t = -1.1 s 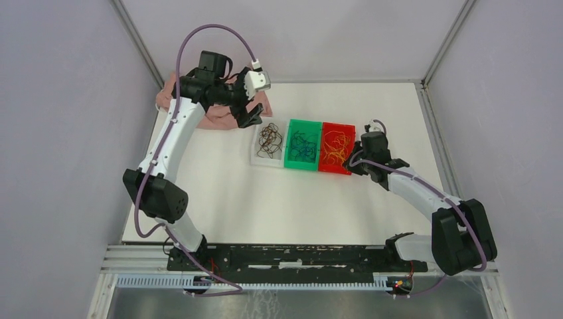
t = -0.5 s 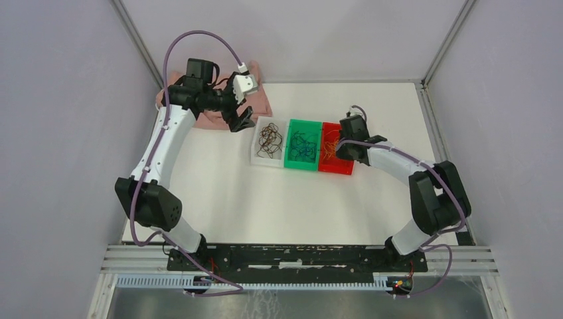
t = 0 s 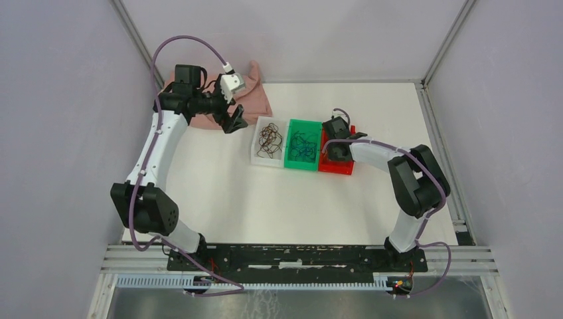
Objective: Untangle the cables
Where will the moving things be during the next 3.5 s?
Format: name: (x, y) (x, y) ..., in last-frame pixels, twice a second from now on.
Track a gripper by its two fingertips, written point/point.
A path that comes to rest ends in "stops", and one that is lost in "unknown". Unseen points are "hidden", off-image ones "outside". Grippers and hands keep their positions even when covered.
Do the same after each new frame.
robot's left gripper: (236, 104)/(247, 124) (223, 102)/(239, 118) (216, 129)/(235, 136) (214, 142)/(234, 147) (208, 148)/(229, 152) stops
robot's right gripper: (336, 156)/(338, 156) (333, 131)/(348, 131) (373, 131)/(400, 138) (398, 149)/(420, 162) (394, 150)/(416, 161) (373, 154)/(397, 157) stops

